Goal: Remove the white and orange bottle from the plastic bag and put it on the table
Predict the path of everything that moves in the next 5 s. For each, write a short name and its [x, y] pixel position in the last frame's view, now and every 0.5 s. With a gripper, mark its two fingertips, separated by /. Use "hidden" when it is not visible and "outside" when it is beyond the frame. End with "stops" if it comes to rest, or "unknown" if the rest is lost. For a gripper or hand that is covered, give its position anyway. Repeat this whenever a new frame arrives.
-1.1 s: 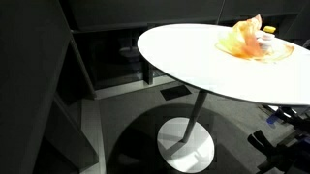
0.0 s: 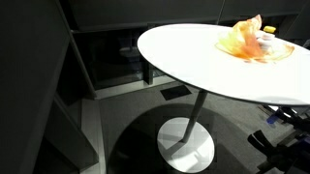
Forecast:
white and orange bottle: [262, 46] [262, 46] [262, 46] [262, 46] [262, 46] [262, 46] [262, 46] [263, 44] [264, 38] [266, 32] [264, 32]
black gripper: outside outside outside outside outside [281, 14]/[301, 16] [271, 27]/[290, 26] [265, 33]/[282, 32] [266, 28]/[279, 27] [267, 22]/[276, 23] [265, 21]/[274, 20]

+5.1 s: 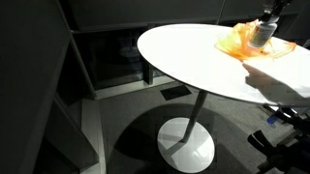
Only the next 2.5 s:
white and orange bottle: [263, 32] [266, 47] [261, 55] stops
black gripper: [264, 21]/[274, 20] [266, 38]/[274, 34] [263, 45]/[271, 42] outside outside outside

